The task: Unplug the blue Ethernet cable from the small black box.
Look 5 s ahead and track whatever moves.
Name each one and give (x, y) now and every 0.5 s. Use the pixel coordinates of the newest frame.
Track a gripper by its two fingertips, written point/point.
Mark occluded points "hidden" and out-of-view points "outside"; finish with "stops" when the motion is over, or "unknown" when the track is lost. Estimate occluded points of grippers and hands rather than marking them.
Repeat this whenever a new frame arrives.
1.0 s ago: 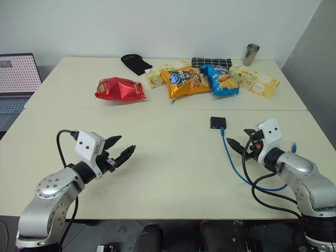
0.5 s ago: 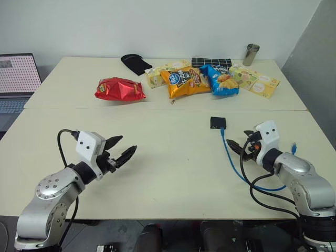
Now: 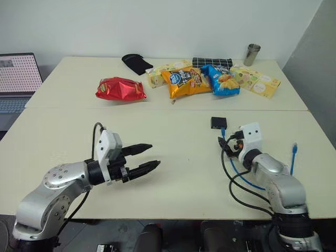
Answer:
small black box: (218, 123) (218, 123) (207, 127) (194, 132) (167, 147) (163, 152) (163, 153) (166, 154) (164, 157) stops
blue Ethernet cable: (253, 185) (253, 185) (252, 184) (251, 182) (243, 167) (241, 166) (240, 167) (241, 169) (241, 170) (240, 170) (239, 173)
left gripper: (153, 145)/(161, 162) (163, 150)/(168, 167) (162, 147)/(168, 163) (160, 145)/(167, 159) (161, 143)/(165, 153) (162, 146)/(164, 150) (162, 147)/(165, 152) (166, 149)/(168, 154) (165, 152)/(167, 157) stops
right gripper: (218, 137)/(233, 133) (212, 134)/(225, 131) (210, 135)/(217, 133) (206, 138)/(209, 135) (183, 143)/(183, 138) (179, 147)/(179, 141) (181, 152)/(180, 141) (181, 153)/(183, 139) (174, 157)/(176, 146) (175, 156)/(177, 147) (175, 156)/(178, 151)

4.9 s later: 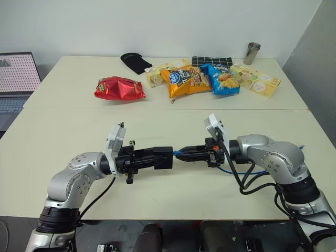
small black box: (163, 158) (164, 158) (165, 158) (166, 158) (166, 158) (166, 158) (157, 161) (151, 158) (134, 144) (108, 130) (106, 132)
blue Ethernet cable: (239, 173) (239, 173) (240, 174) (240, 173) (241, 172) (242, 171) (245, 171) (252, 174) (252, 174) (254, 176) (254, 176)
left gripper: (164, 153)/(166, 158) (165, 153)/(167, 158) (165, 152)/(167, 157) (166, 152)/(168, 157) (166, 152)/(168, 156) (166, 153)/(168, 157) (158, 155)/(160, 160) (151, 153)/(154, 158) (135, 139)/(139, 143) (107, 124)/(112, 127) (100, 139)/(113, 142)
right gripper: (175, 156)/(178, 151) (175, 156)/(177, 150) (175, 156)/(176, 149) (175, 156)/(176, 149) (175, 156)/(177, 150) (176, 156)/(179, 151) (183, 154)/(186, 150) (194, 139)/(196, 135) (194, 143)/(199, 130) (170, 148)/(175, 127) (171, 153)/(177, 133)

